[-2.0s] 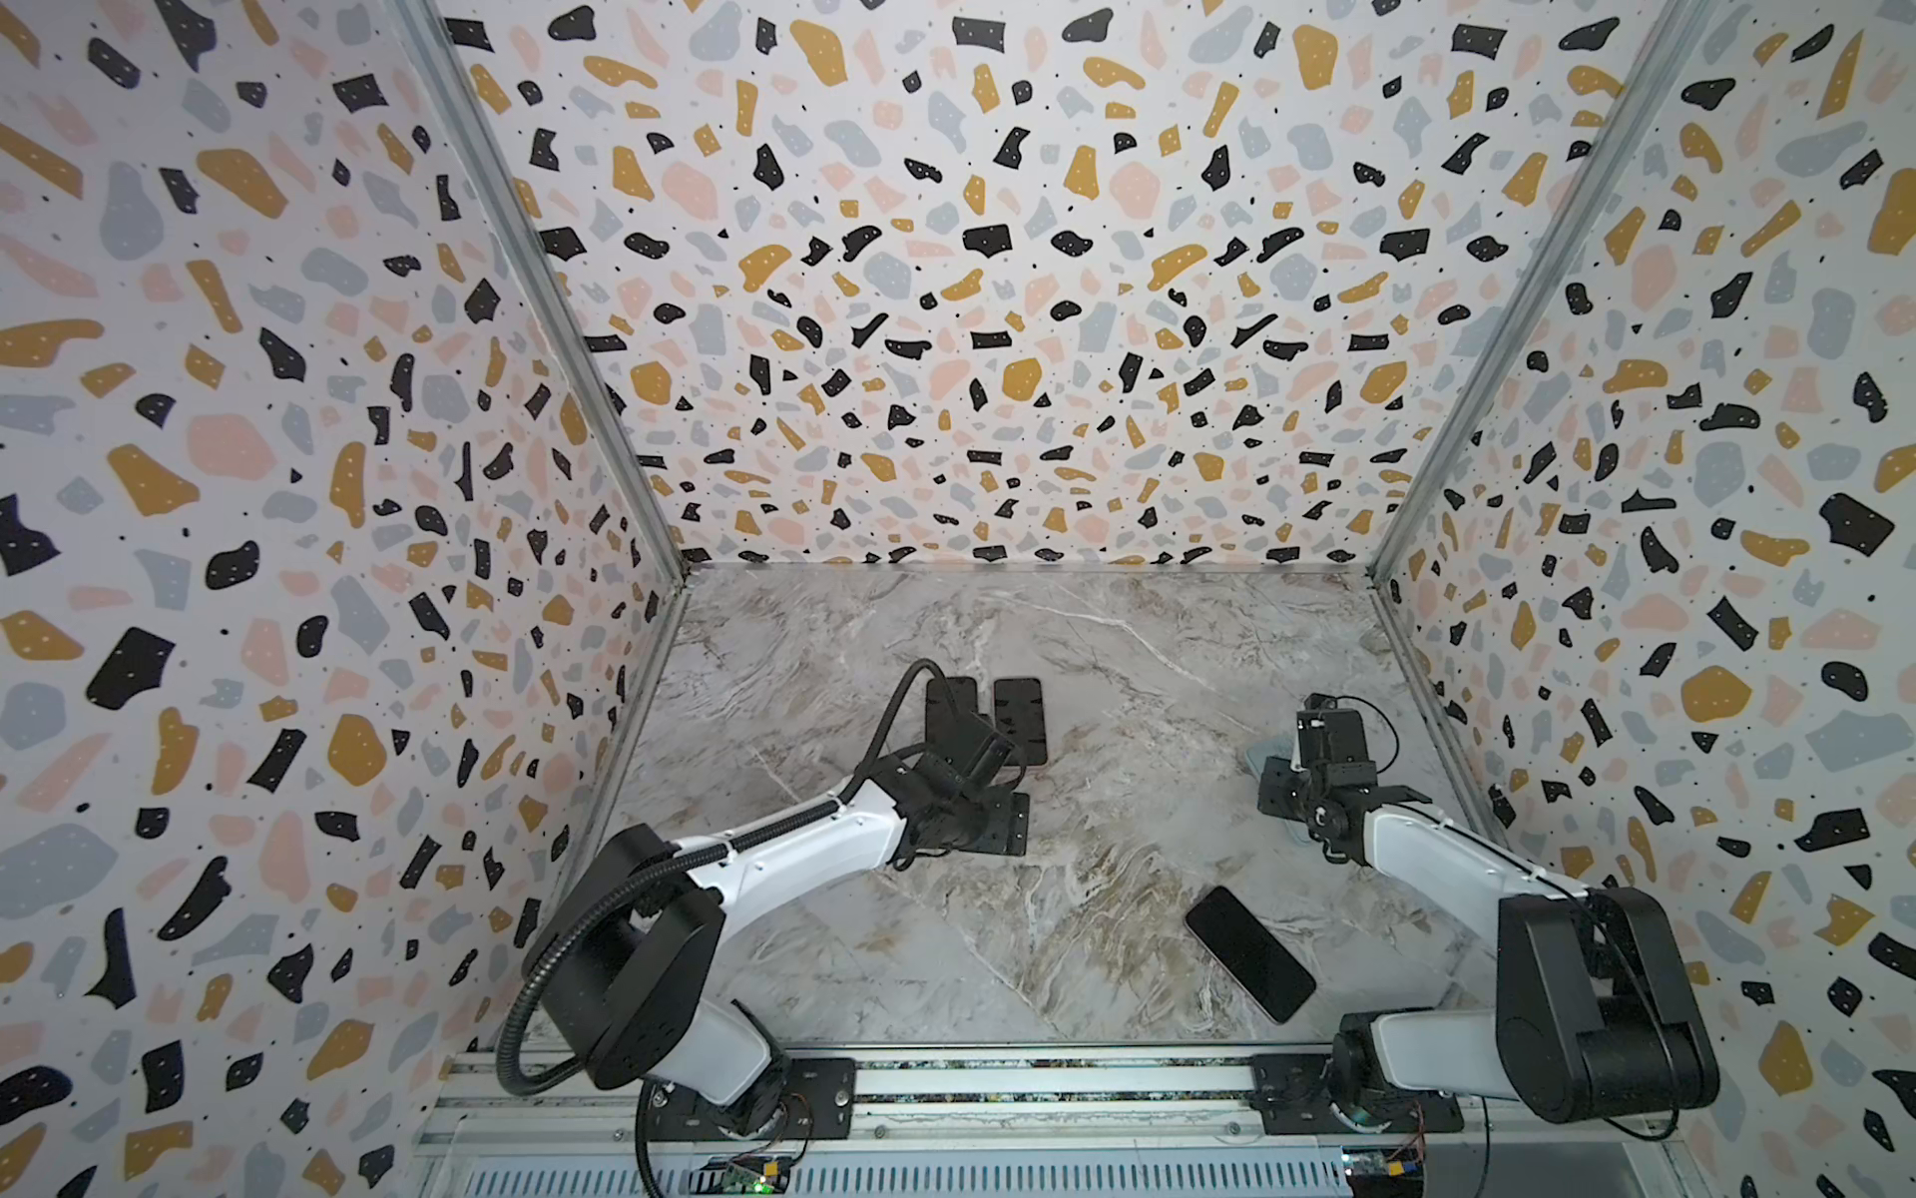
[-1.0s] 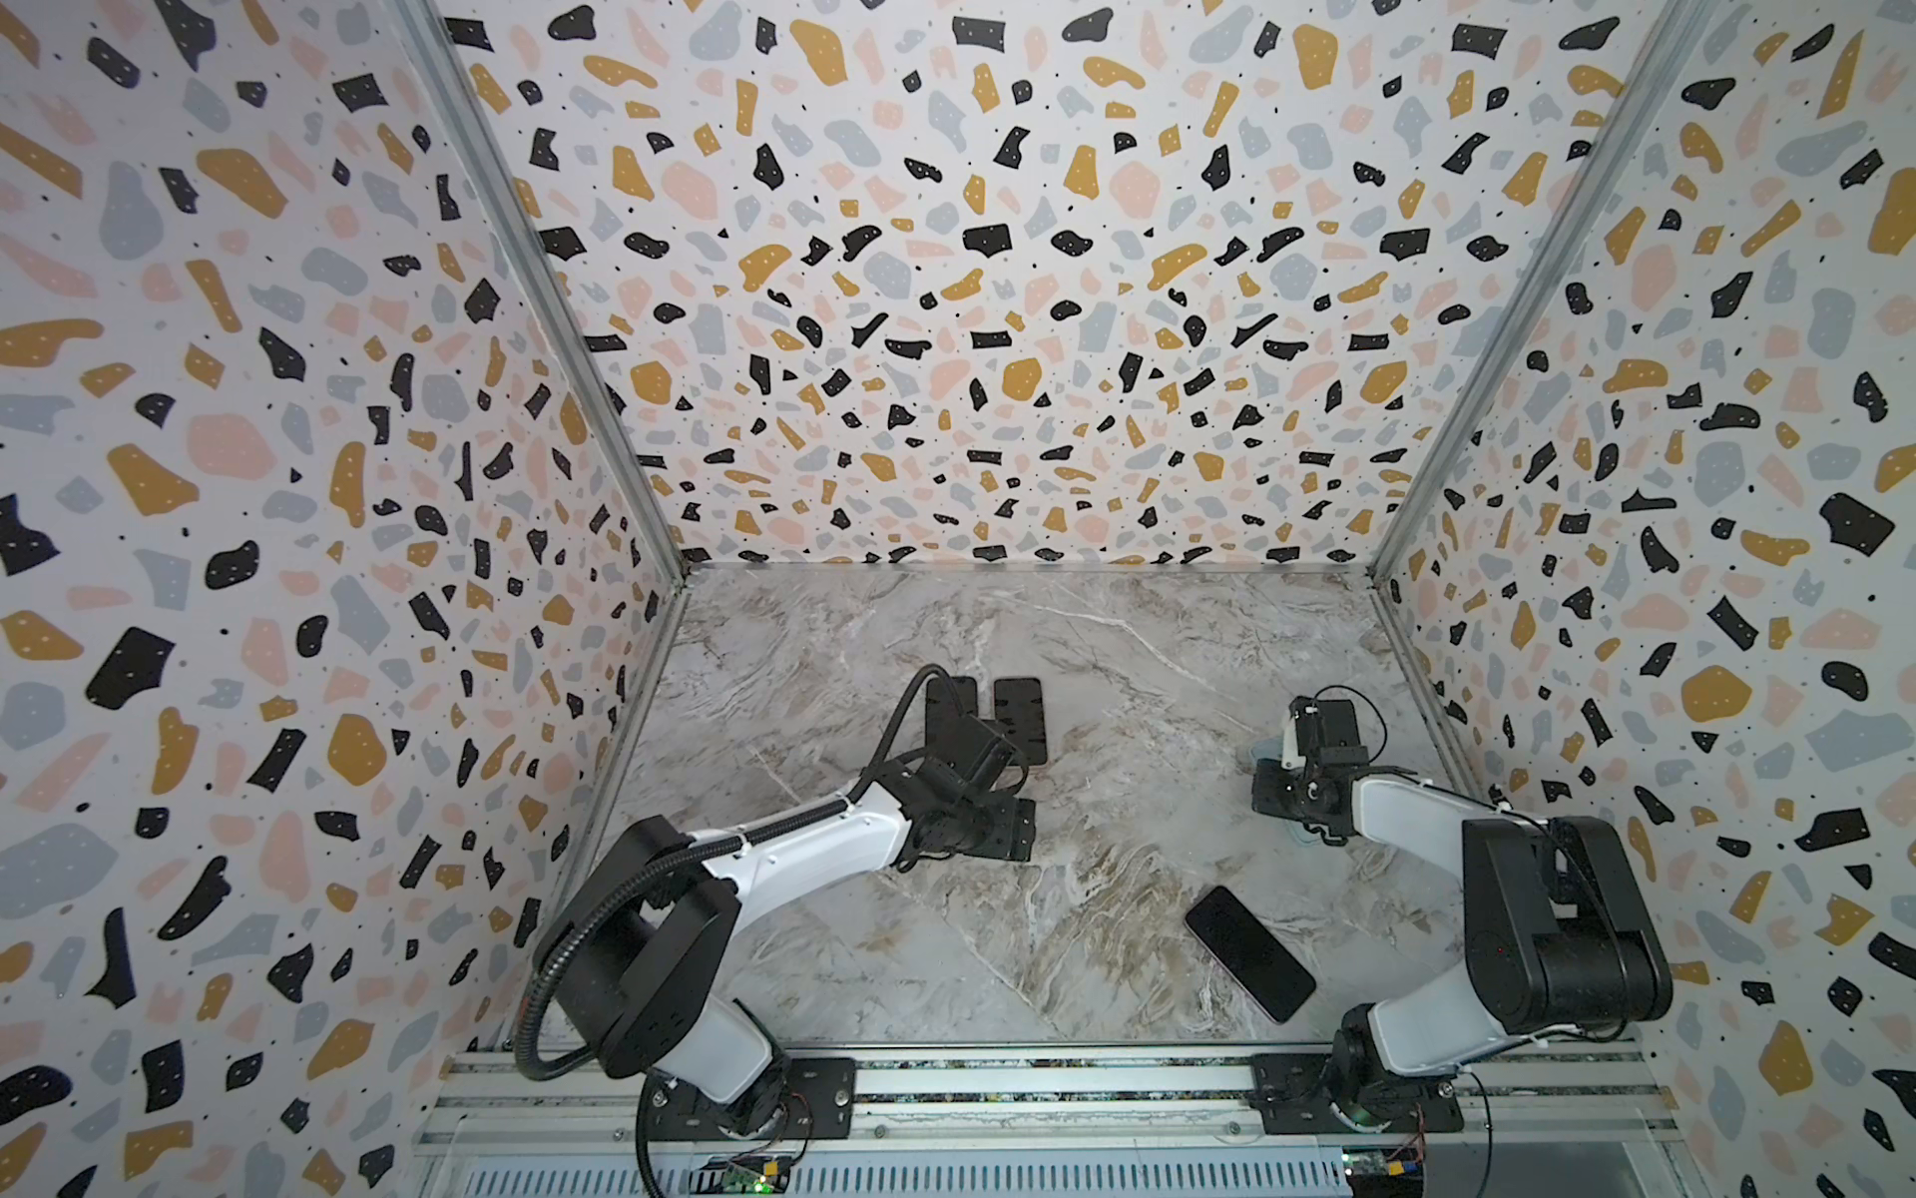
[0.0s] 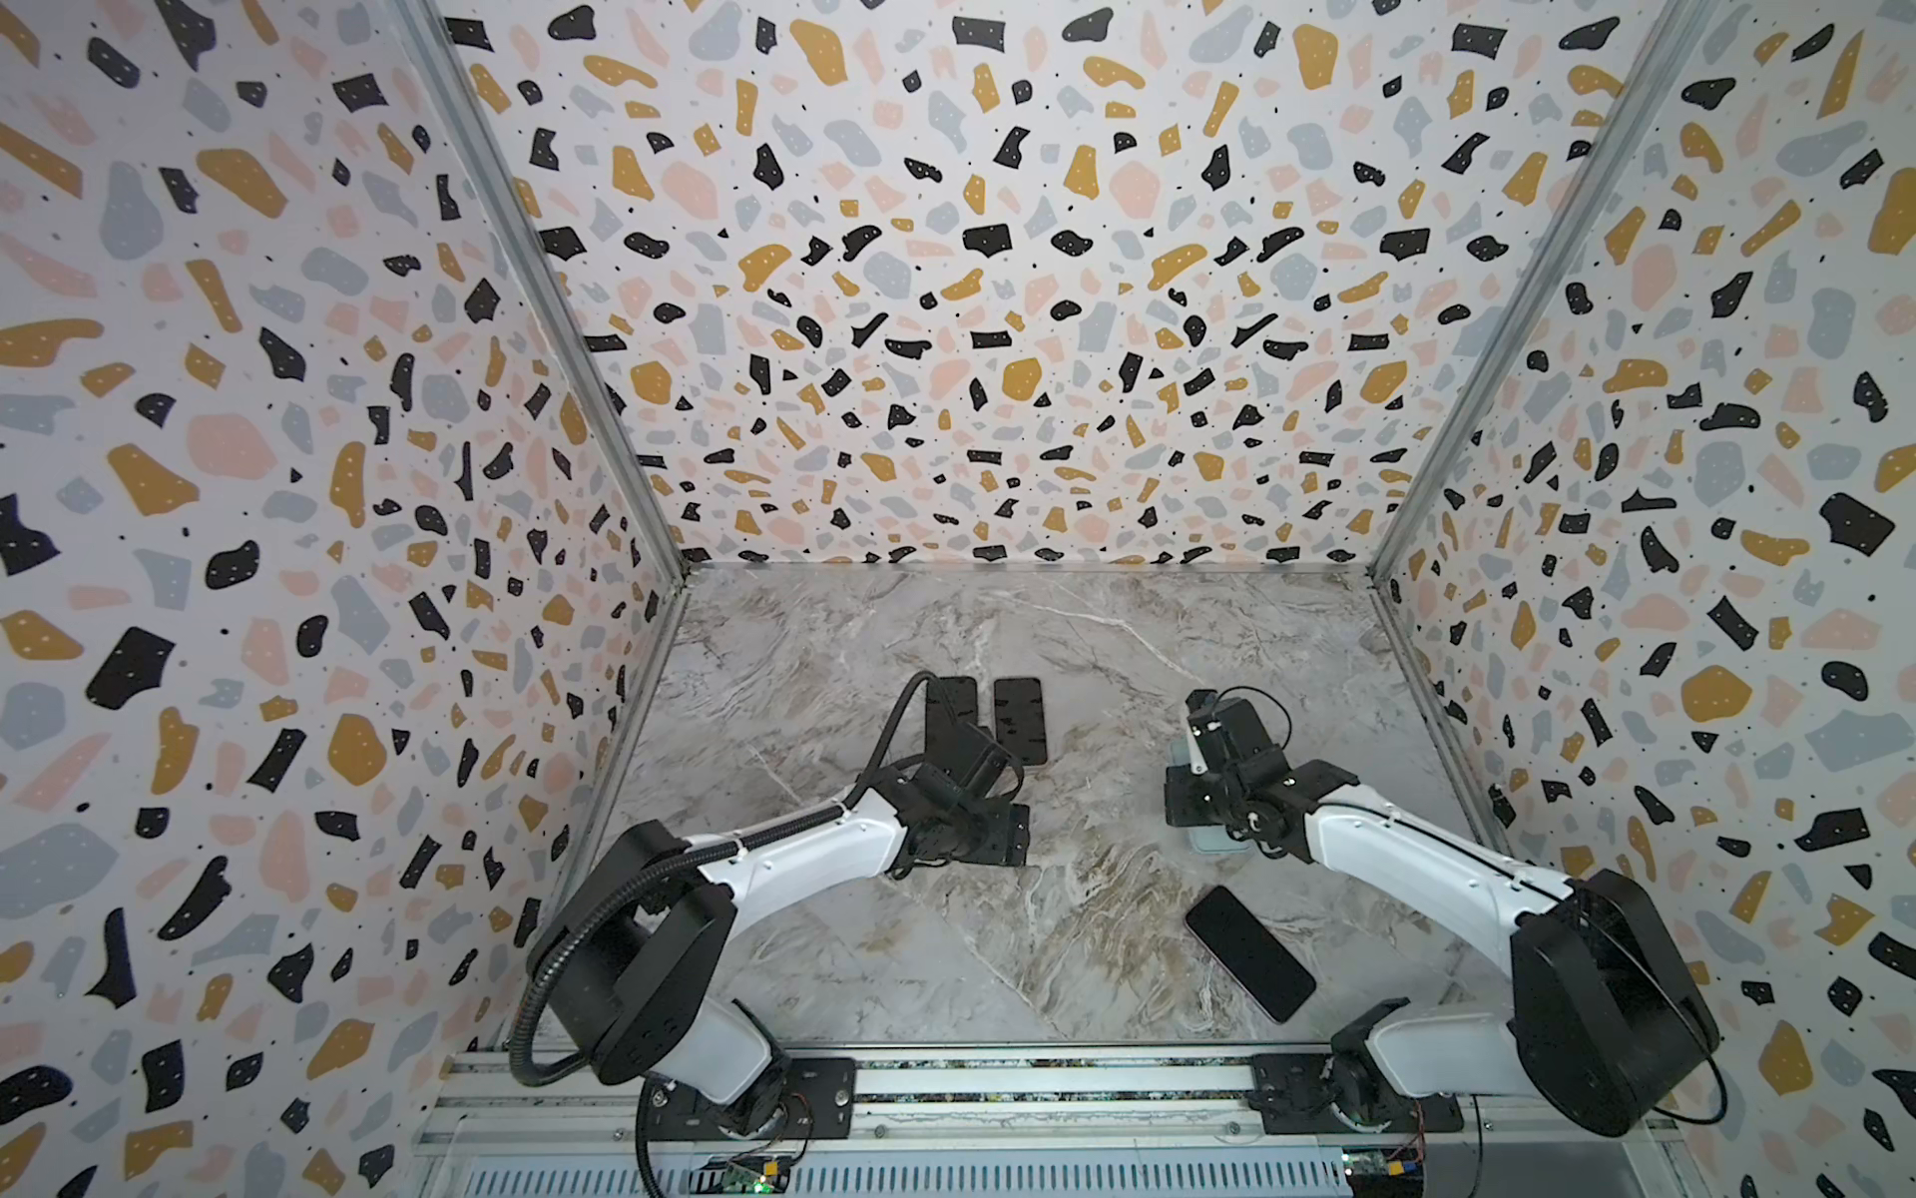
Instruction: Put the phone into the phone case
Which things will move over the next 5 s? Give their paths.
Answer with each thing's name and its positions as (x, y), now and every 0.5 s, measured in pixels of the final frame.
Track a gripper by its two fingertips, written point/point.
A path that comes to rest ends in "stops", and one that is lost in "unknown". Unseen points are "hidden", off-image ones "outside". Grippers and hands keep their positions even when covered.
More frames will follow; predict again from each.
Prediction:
light blue phone case: (1203, 800) (1144, 838) (1096, 869) stops
robot's left gripper: (967, 834)/(1027, 838) (949, 856)/(1009, 857) (945, 859)/(1005, 859) (951, 857)/(1012, 854) (955, 871)/(1015, 868) (959, 875)/(1019, 871) stops
robot's right gripper: (1177, 790)/(1178, 789) (1076, 853)/(1079, 853) (1056, 861)/(1073, 860) (1093, 865)/(1141, 860) (1152, 978)/(1200, 979) (1170, 923)/(1218, 934) (1212, 854)/(1285, 881) (1240, 897)/(1316, 933) (1214, 912)/(1293, 940) (1199, 904)/(1265, 921) (1202, 872)/(1264, 893)

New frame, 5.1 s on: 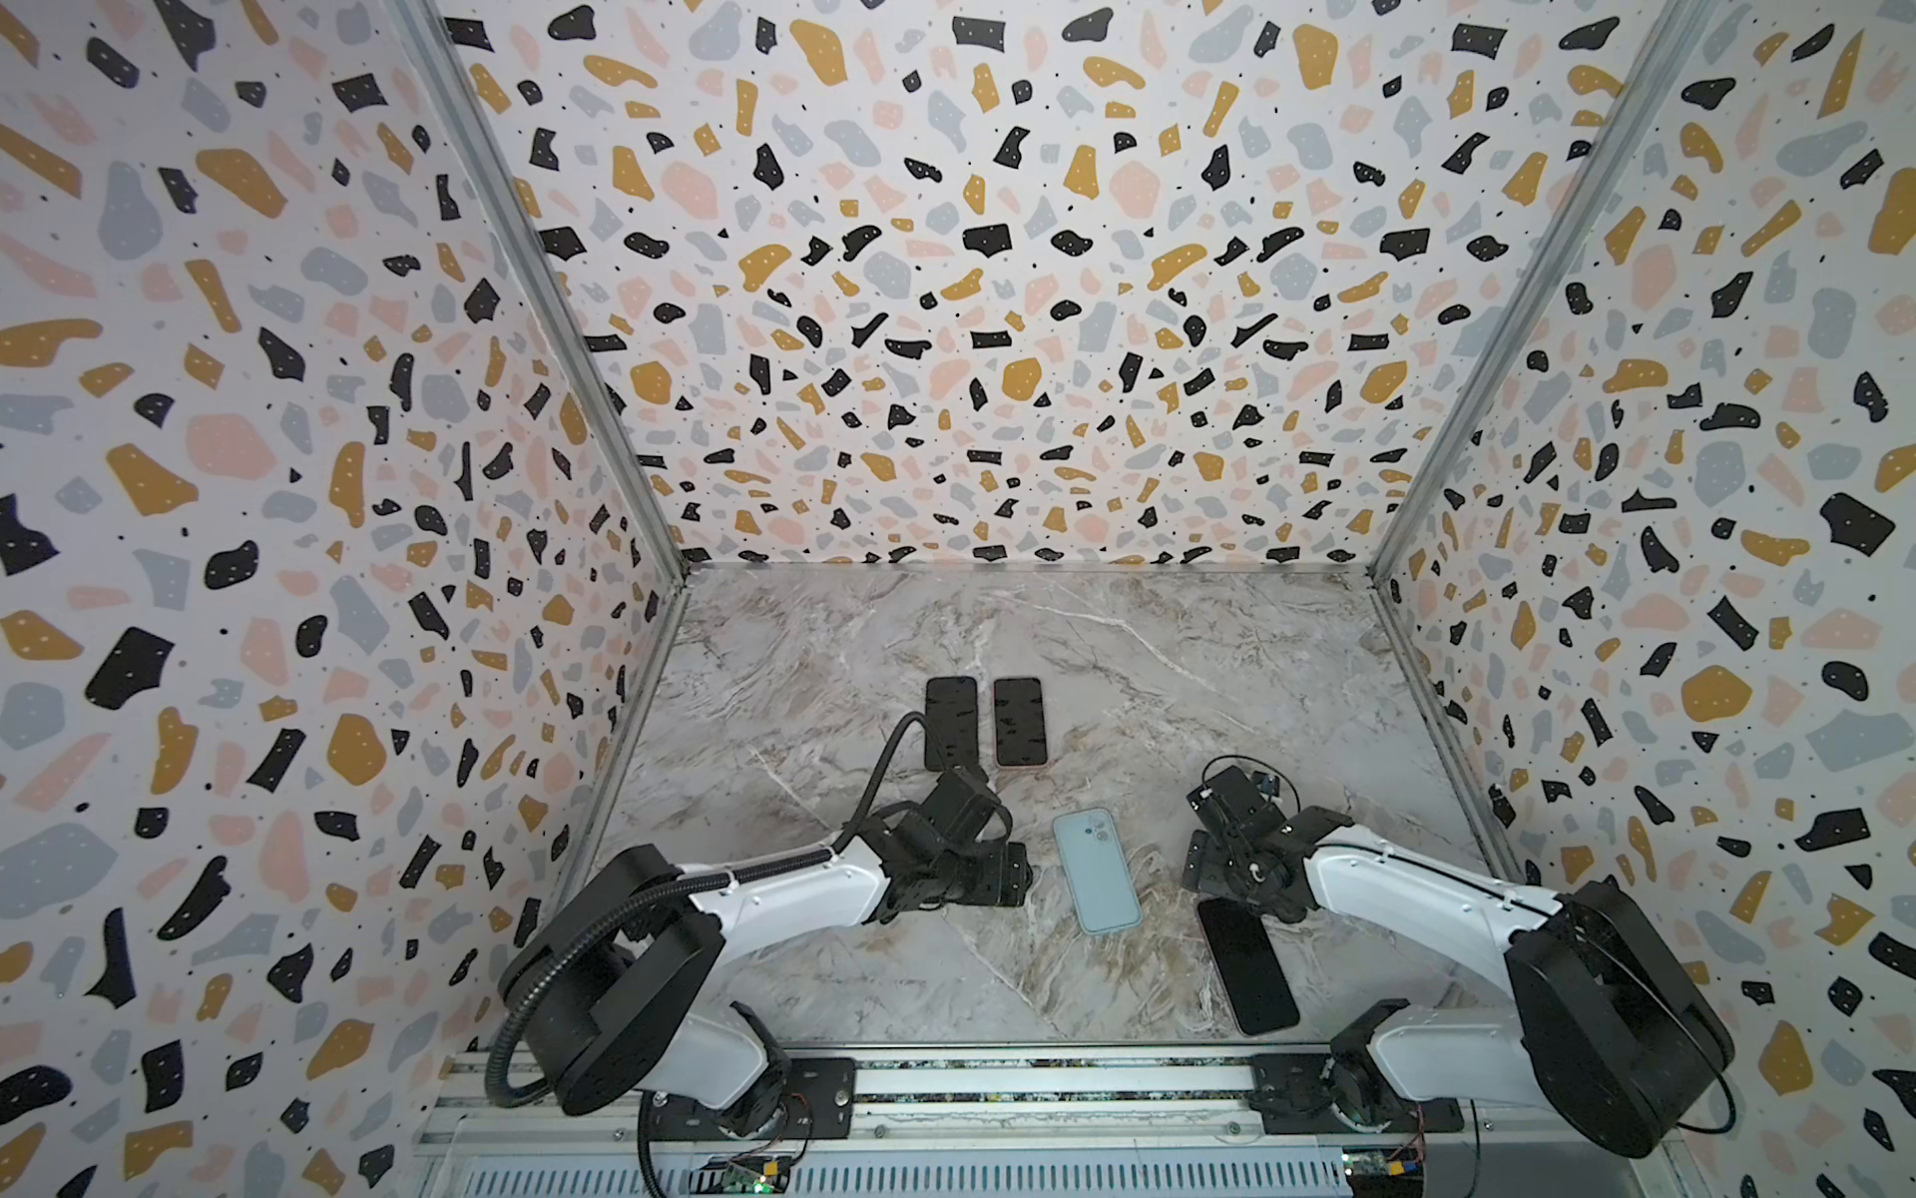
black phone: (1248, 964) (1248, 964) (1236, 963) (1222, 953) (1210, 913) (1203, 889) (1201, 887) (1201, 884) (1199, 881) (1191, 869) (1179, 871)
robot's left gripper: (971, 872)/(1029, 874) (974, 873)/(1031, 874) (973, 874)/(1030, 876) (973, 875)/(1030, 877) (975, 872)/(1032, 874) (976, 876)/(1033, 877) (980, 870)/(1037, 873) (982, 867)/(1039, 870) (1018, 852)/(1069, 854) (1099, 829)/(1142, 830) (1127, 831)/(1156, 829)
robot's right gripper: (1201, 869)/(1269, 890) (1202, 909)/(1282, 927) (1192, 942)/(1268, 957) (1189, 937)/(1250, 947) (1179, 886)/(1236, 889) (1163, 899)/(1239, 897) (1189, 933)/(1259, 938) (1180, 919)/(1241, 922) (1182, 917)/(1239, 919) (1173, 895)/(1226, 900) (1161, 898)/(1211, 901)

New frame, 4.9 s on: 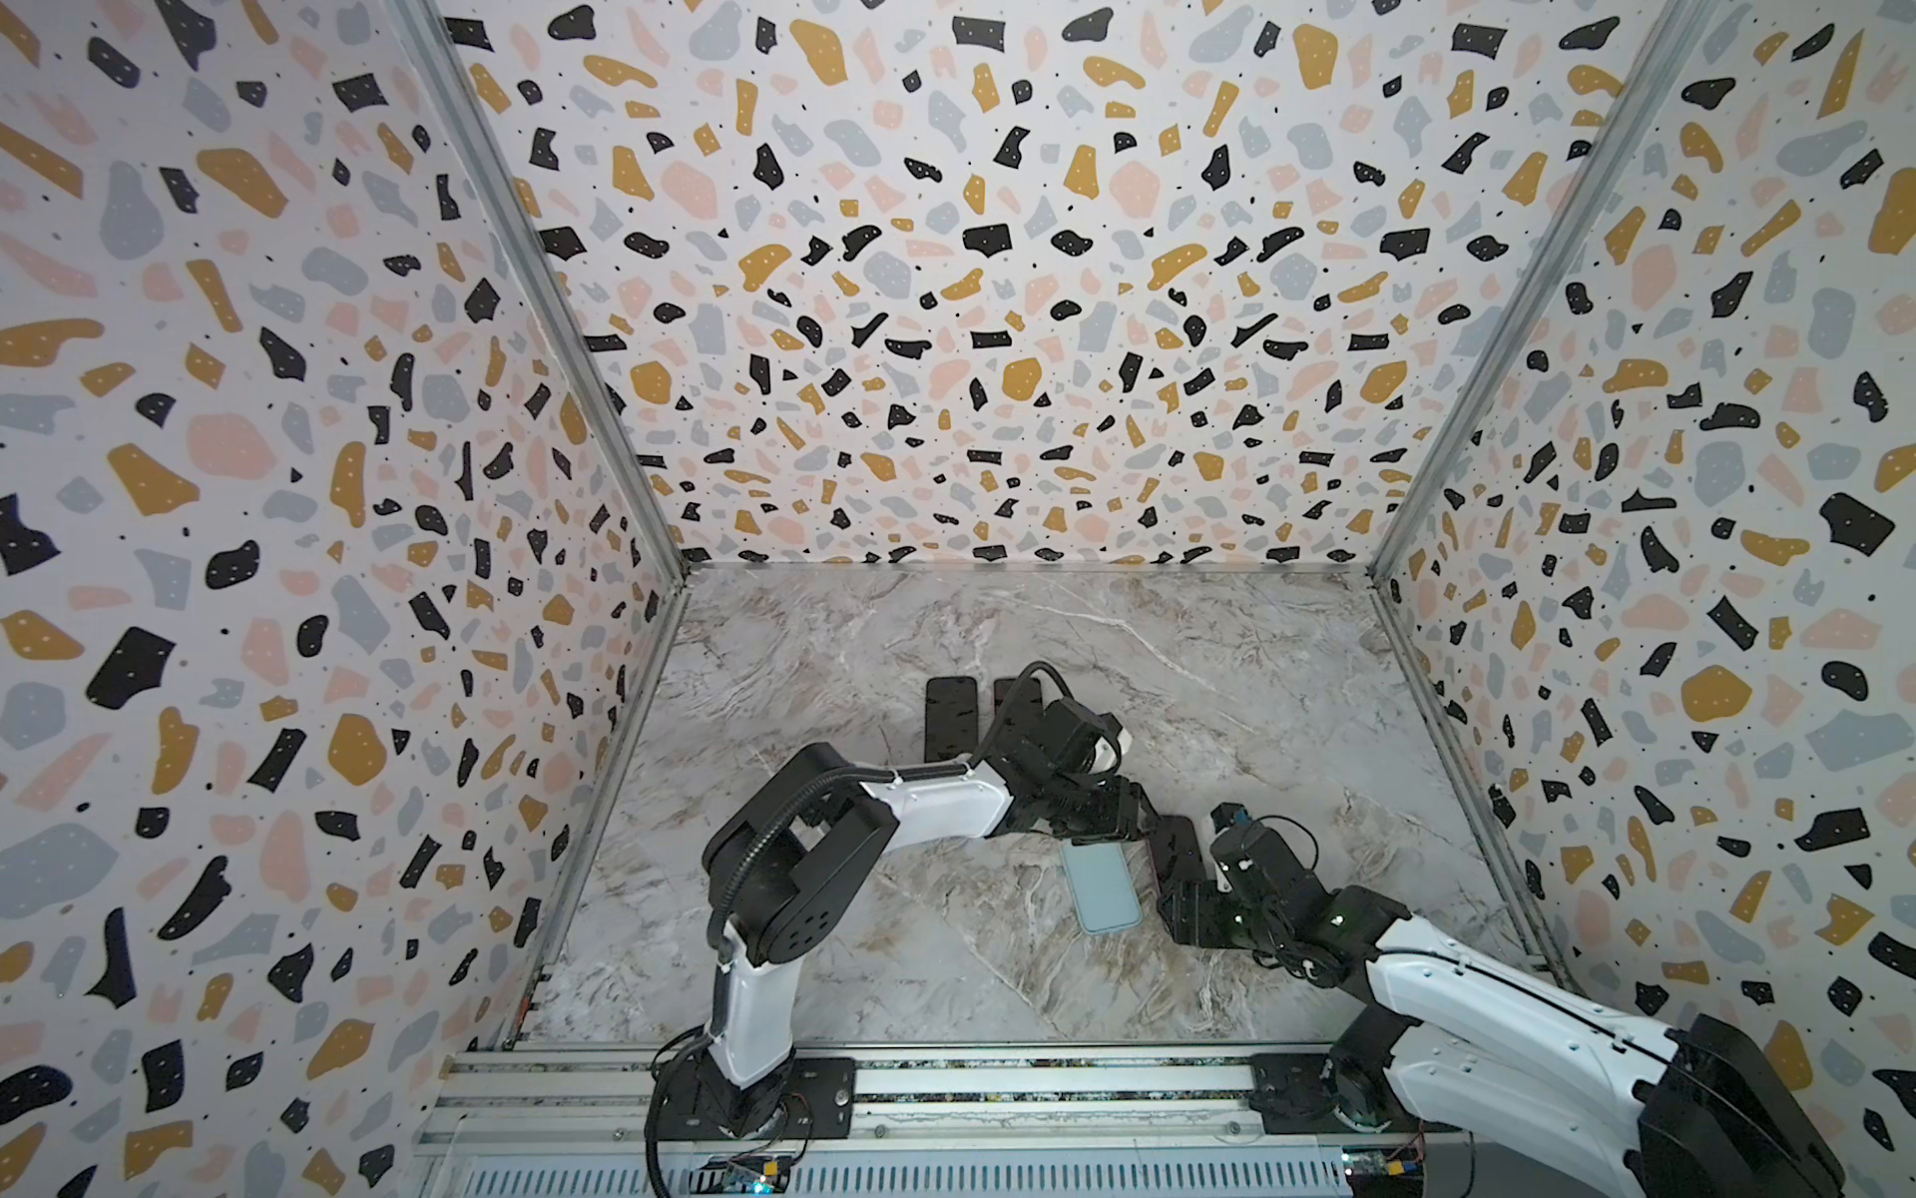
black phone: (1179, 872) (1177, 866) (1174, 860) (1177, 860) (1177, 860) (1192, 820) (1192, 802) (1191, 796) (1189, 792) (1192, 794) (1194, 818)
robot's left gripper: (1127, 830)/(1158, 828) (1140, 819)/(1163, 817) (1150, 823)/(1157, 822) (1157, 820)/(1160, 820) (1154, 821)/(1156, 821) (1159, 786)/(1160, 785) (1152, 772)/(1153, 771) (1151, 770)/(1152, 768) (1152, 770)/(1152, 768) (1142, 778)/(1153, 764) (1052, 786)/(1081, 793)
robot's right gripper: (1163, 903)/(1213, 906) (1155, 893)/(1203, 895) (1156, 891)/(1204, 893) (1150, 881)/(1213, 883) (1158, 846)/(1215, 851) (1211, 839)/(1233, 866) (1220, 838)/(1230, 873) (1225, 829)/(1227, 853) (1224, 823)/(1224, 833) (1228, 818)/(1228, 821) (1227, 837)/(1227, 841)

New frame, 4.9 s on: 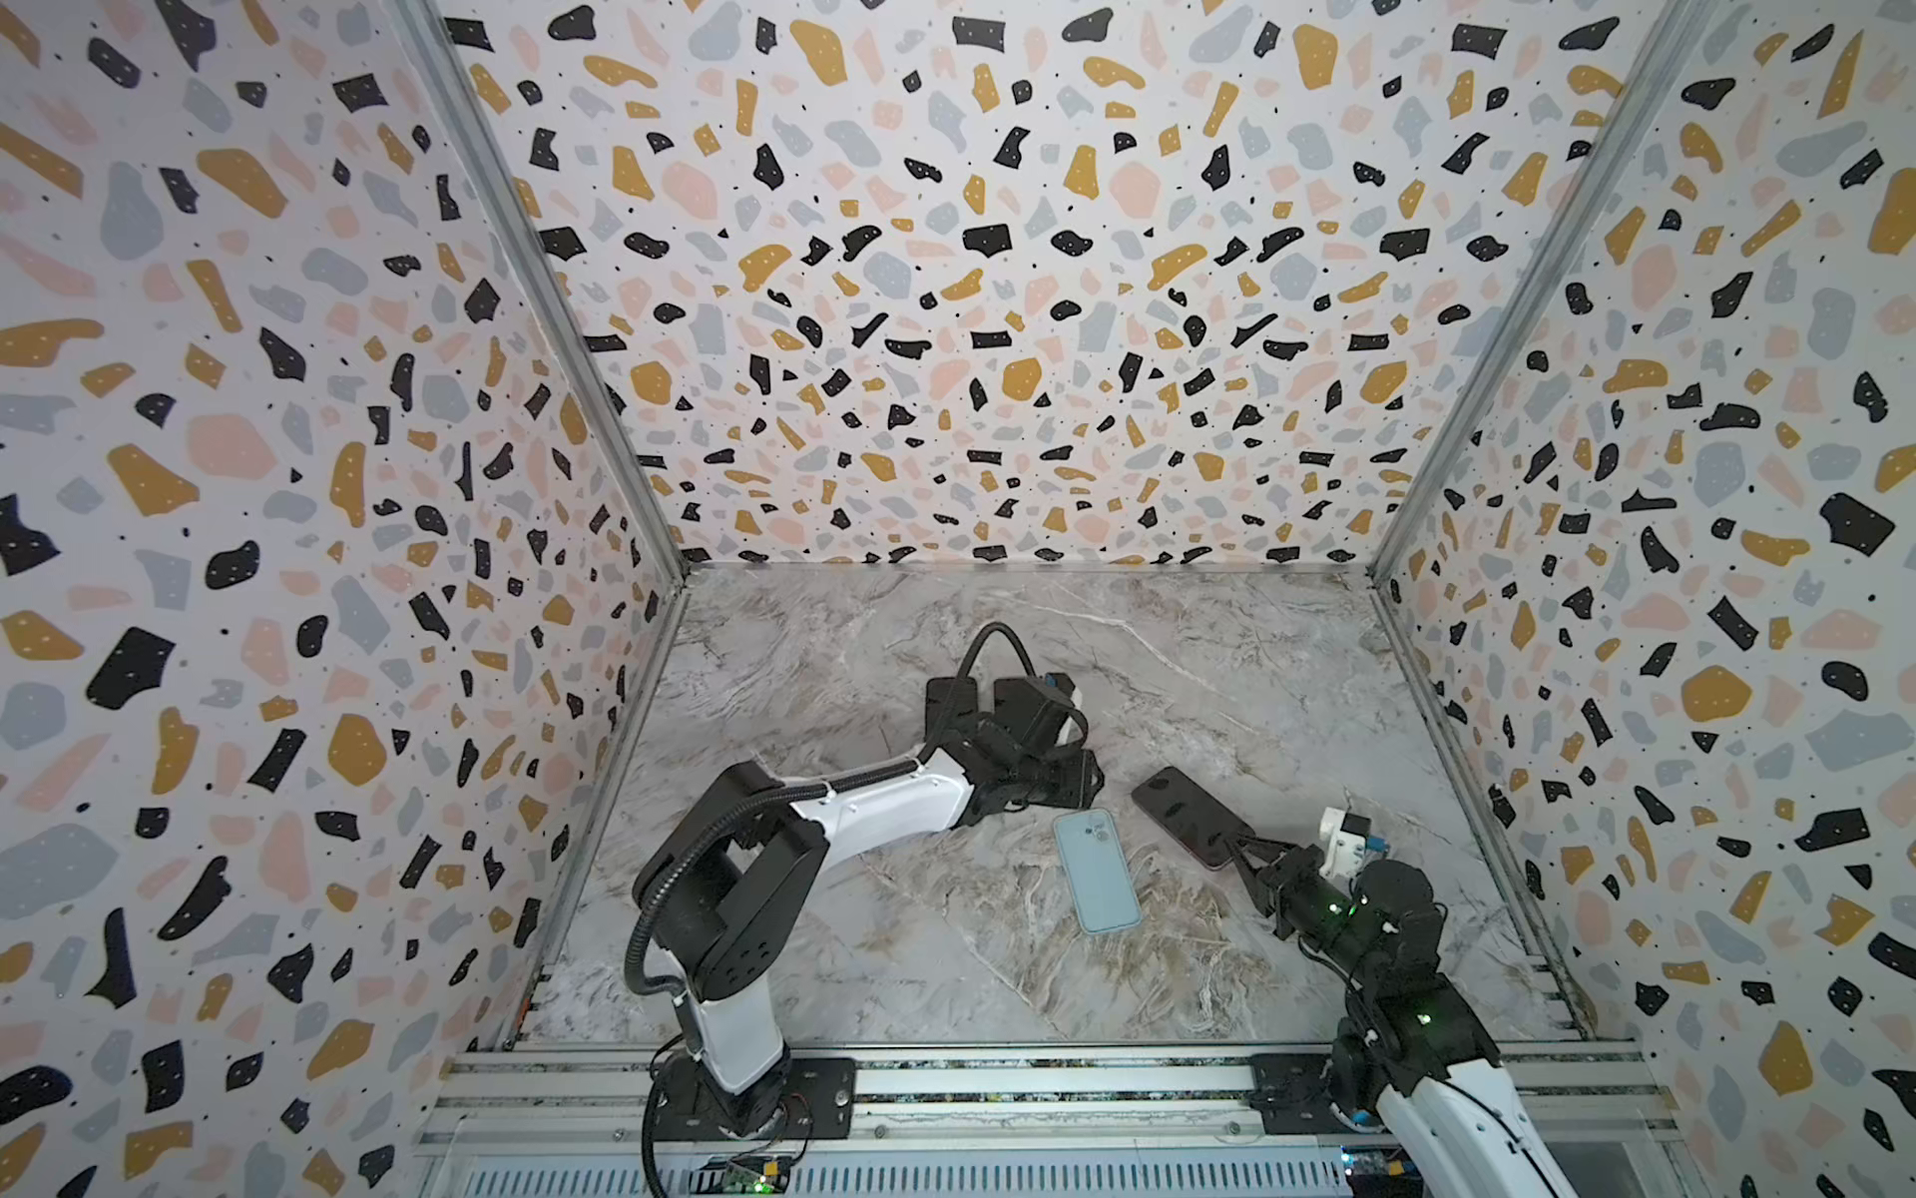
light blue phone case: (1096, 869) (1096, 869) (1096, 869) (1096, 865) (1075, 870) stops
black phone: (1194, 818) (1192, 818) (1190, 818) (1175, 840) (1141, 869) (1113, 858) (1096, 854) (1087, 855) stops
robot's left gripper: (1073, 777)/(1102, 780) (1059, 794)/(1087, 811) (1056, 811)/(1071, 821) (1050, 818)/(1054, 820) (1001, 857)/(1006, 858) (994, 840)/(1013, 840) stops
robot's right gripper: (1228, 837)/(1228, 841) (1226, 838)/(1227, 841) (1226, 838)/(1227, 841) (1215, 849)/(1216, 852) (1182, 874)/(1183, 878) (1151, 867)/(1151, 870) (1139, 854)/(1140, 857) (1128, 854)/(1130, 857) stops

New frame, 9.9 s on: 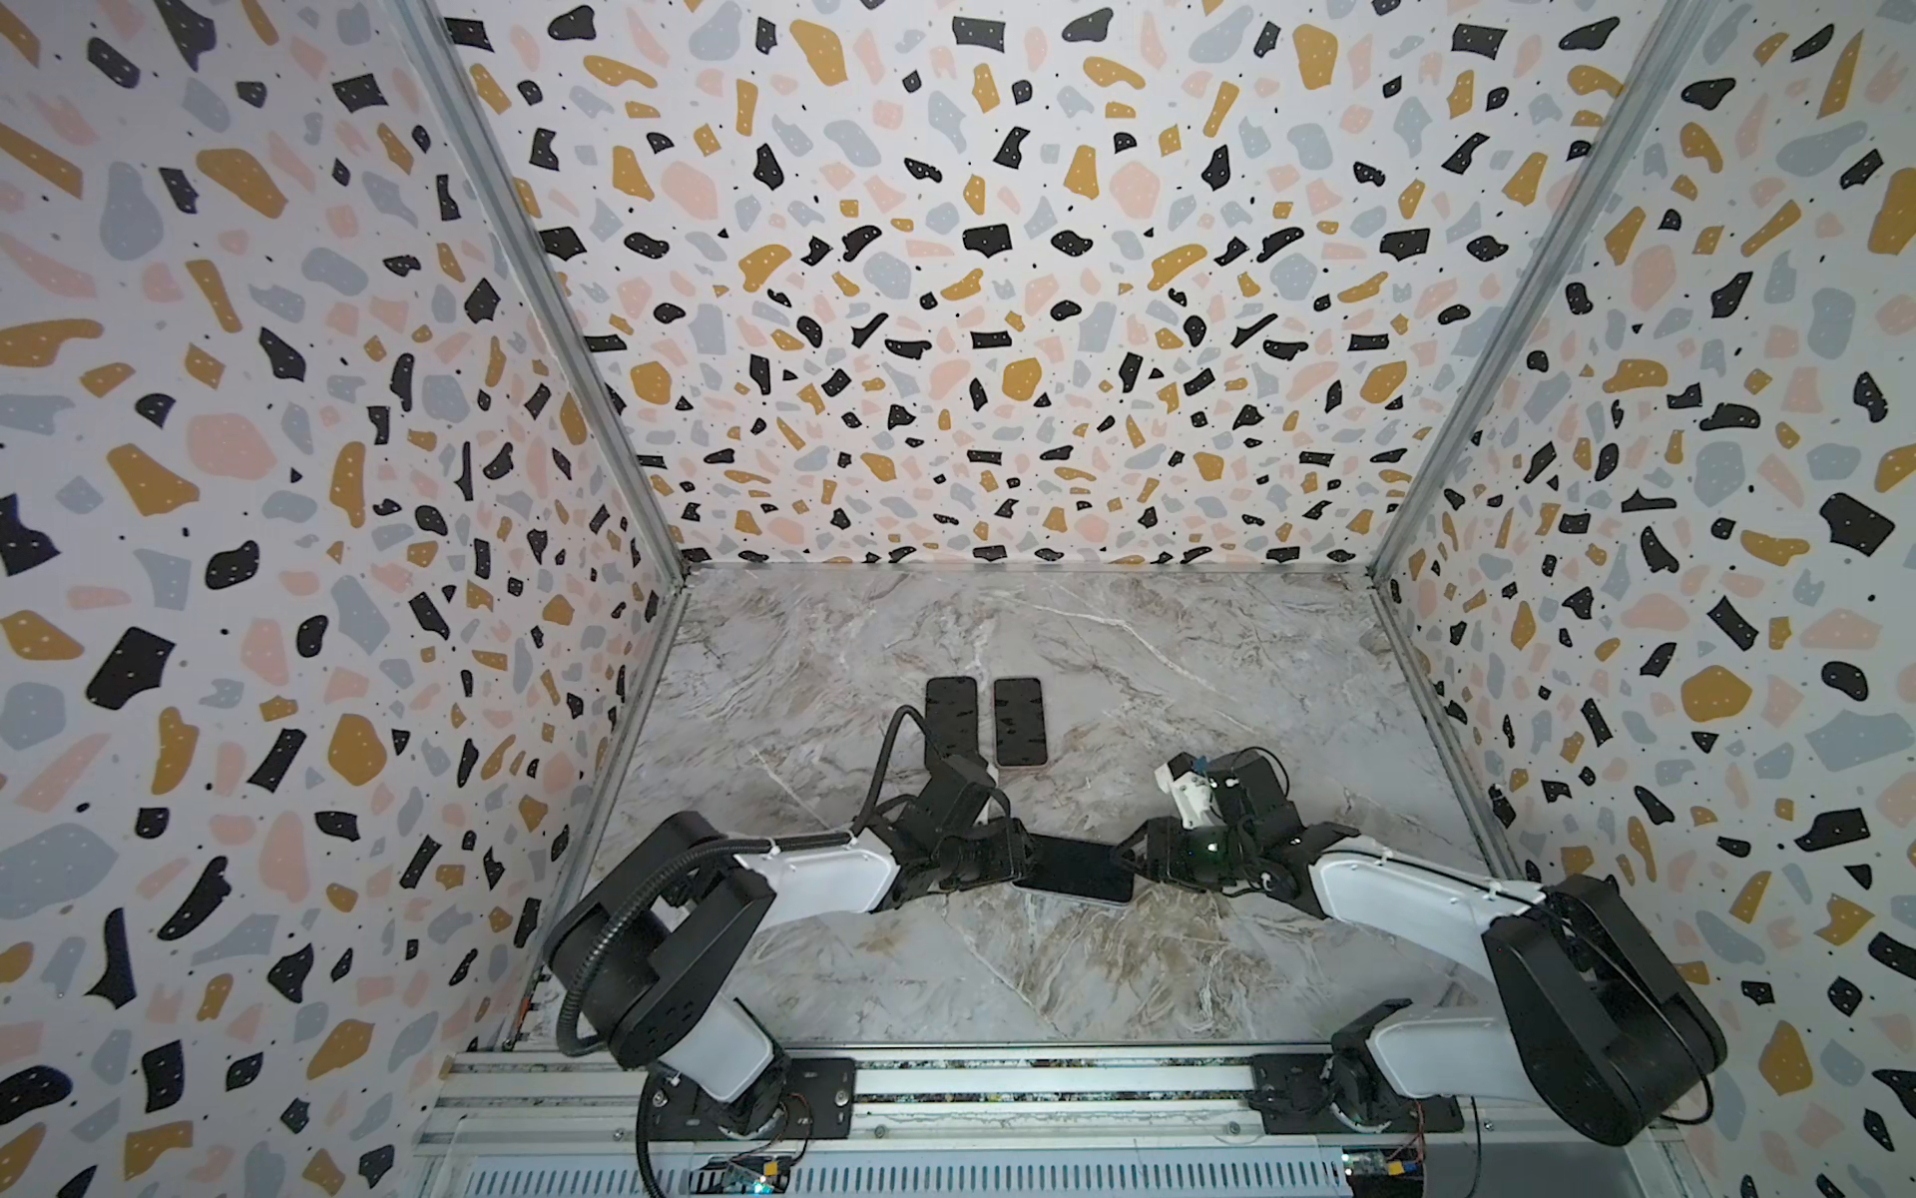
robot's left gripper: (1007, 857)/(1038, 851) (986, 871)/(1025, 864) (1006, 912)/(1040, 908) (1027, 906)/(1050, 903) (1048, 892)/(1068, 890) (1061, 902)/(1082, 901) (1054, 929)/(1072, 928) (1061, 941)/(1075, 940) (1065, 938)/(1069, 938) (1067, 938)/(1067, 938) (1050, 914)/(1074, 915)
robot's right gripper: (1112, 856)/(1136, 864) (1110, 823)/(1139, 820) (1096, 843)/(1126, 836) (1099, 863)/(1119, 858) (1105, 907)/(1124, 901) (1110, 920)/(1132, 916) (1127, 912)/(1153, 916) (1105, 917)/(1131, 921) (1096, 910)/(1118, 913) (1096, 909)/(1117, 911) (1109, 921)/(1135, 923)

